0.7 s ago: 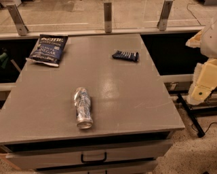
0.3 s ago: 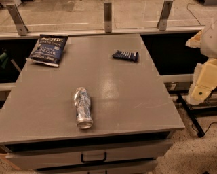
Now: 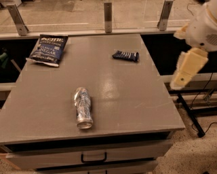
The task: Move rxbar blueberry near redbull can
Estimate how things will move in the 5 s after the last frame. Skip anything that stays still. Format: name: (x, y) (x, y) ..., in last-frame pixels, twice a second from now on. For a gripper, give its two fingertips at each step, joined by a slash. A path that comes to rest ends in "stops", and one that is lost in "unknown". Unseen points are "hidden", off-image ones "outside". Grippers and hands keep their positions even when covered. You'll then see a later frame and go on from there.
dark blue RXBAR snack bar: (126, 56) (126, 56) (126, 56) (126, 56) (126, 56) (126, 56) (126, 56) (121, 50) (116, 45) (109, 51) (103, 67)
robot gripper: (174, 87)/(175, 35) (143, 64)/(151, 24) (126, 57)/(137, 27) (118, 59)/(131, 34) (118, 60)/(129, 40) (118, 60)/(126, 46) (119, 59)/(122, 51) (114, 53)/(117, 45) (109, 47)/(112, 39) (101, 54)/(104, 45) (95, 71)/(97, 61)

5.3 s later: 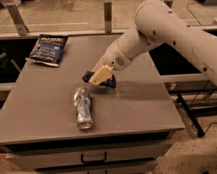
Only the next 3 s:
dark blue RXBAR snack bar: (100, 80) (104, 85) (108, 87) (106, 87) stops
robot gripper: (92, 84)/(94, 73) (97, 90)/(98, 79) (101, 92)/(102, 81) (96, 91)/(101, 72) (91, 82)/(107, 52) (95, 66)/(112, 33) (99, 64)/(117, 31)

